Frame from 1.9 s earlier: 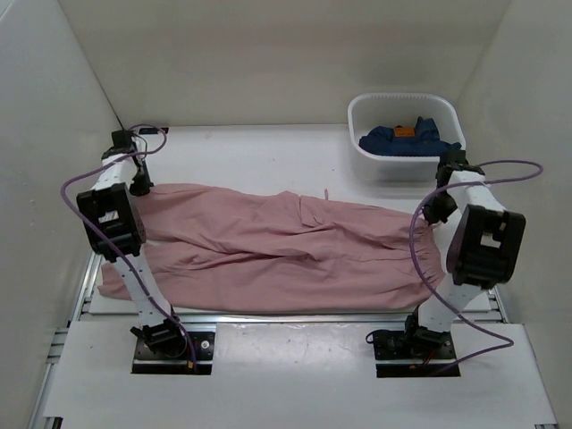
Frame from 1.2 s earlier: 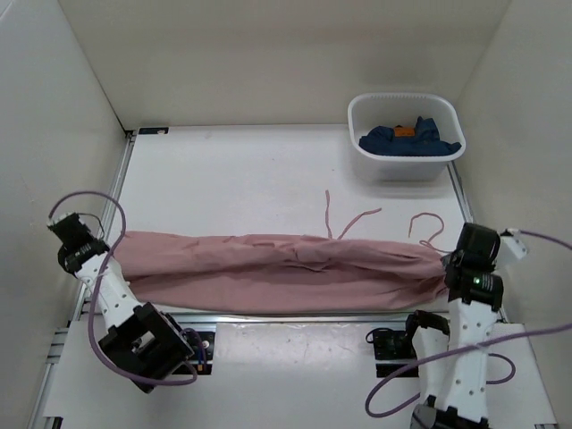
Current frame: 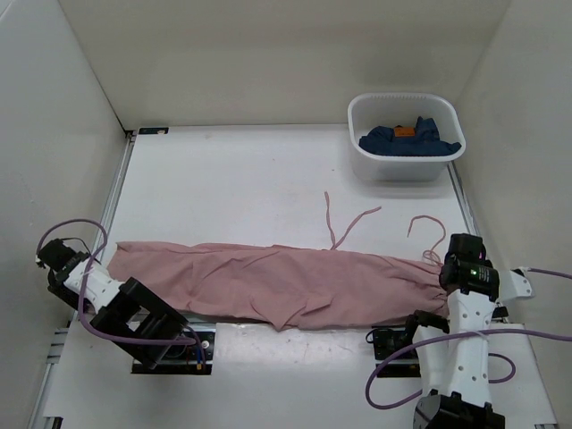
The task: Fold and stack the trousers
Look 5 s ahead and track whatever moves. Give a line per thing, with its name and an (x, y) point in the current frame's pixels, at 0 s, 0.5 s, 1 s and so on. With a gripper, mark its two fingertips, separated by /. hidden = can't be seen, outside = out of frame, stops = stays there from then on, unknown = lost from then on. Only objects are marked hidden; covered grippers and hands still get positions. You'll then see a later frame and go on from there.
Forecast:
pink trousers: (280, 284) (281, 284) (283, 278) (285, 253) (284, 252) (282, 252) (270, 251) (257, 250) stops
robot's left gripper: (85, 309)/(98, 295) (118, 271)/(133, 262) (146, 258)/(159, 255) (149, 246)/(163, 244) (148, 246)/(163, 244) (152, 245)/(167, 244) (171, 234)/(186, 235) (173, 226)/(188, 227) (168, 227)/(185, 228) (165, 228)/(182, 229) (141, 222)/(166, 220)
robot's right gripper: (464, 288)/(472, 316) (431, 266)/(431, 267) (406, 263)/(406, 263) (396, 210)/(420, 225) (420, 229)/(439, 251) (438, 238)/(438, 239) (351, 207)/(352, 208) (280, 239)/(281, 239) (237, 250)/(260, 236) (304, 262)/(304, 262) (306, 226)/(338, 229)

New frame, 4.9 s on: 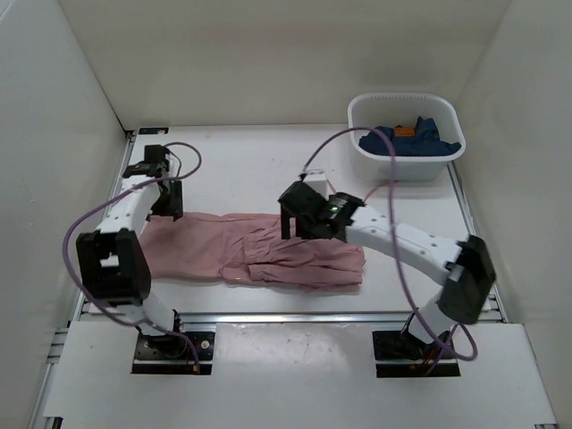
pink trousers: (255, 250) (255, 250) (283, 248) (282, 240) (267, 242) (270, 236) (266, 235) (265, 236) (258, 246) stops
robot's left gripper: (150, 220)/(173, 220) (132, 243)/(156, 239) (140, 251)/(164, 246) (192, 239)/(215, 238) (208, 241)/(208, 241) (196, 238)/(204, 237) (204, 185)/(230, 188) (223, 237)/(224, 237) (207, 277)/(211, 278) (189, 242)/(216, 247) (87, 220)/(121, 206)
robot's right gripper: (289, 230)/(321, 229) (343, 266)/(369, 278) (382, 254)/(382, 254) (303, 197)/(303, 197) (258, 208)/(258, 208) (208, 249)/(231, 231) (291, 228)/(315, 228) (306, 252)/(323, 256) (306, 255)/(328, 259) (325, 228)/(355, 233) (408, 212)/(442, 224)

